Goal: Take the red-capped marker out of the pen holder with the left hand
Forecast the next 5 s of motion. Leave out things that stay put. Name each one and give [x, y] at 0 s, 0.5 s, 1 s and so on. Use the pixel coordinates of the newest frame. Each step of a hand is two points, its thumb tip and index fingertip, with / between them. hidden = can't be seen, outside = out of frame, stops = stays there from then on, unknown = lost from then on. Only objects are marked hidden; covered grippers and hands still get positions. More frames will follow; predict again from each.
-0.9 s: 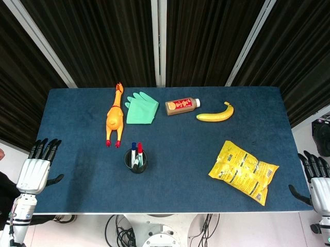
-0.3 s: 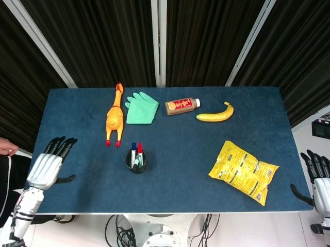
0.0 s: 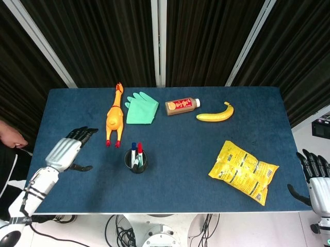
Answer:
red-capped marker: [140, 155] [140, 155] [140, 155] [140, 155] [140, 155] [140, 155] [141, 155] [141, 155] [136, 152] [117, 142] [100, 151]
left robot hand: [92, 167]/[98, 130] [121, 157]/[132, 122] [133, 156]/[148, 130] [135, 155]/[143, 138] [137, 153]/[141, 143] [137, 153]/[141, 143] [137, 152]/[140, 144] [138, 152]/[140, 144] [131, 149]/[134, 141] [112, 139]/[114, 131] [96, 146]/[98, 134]

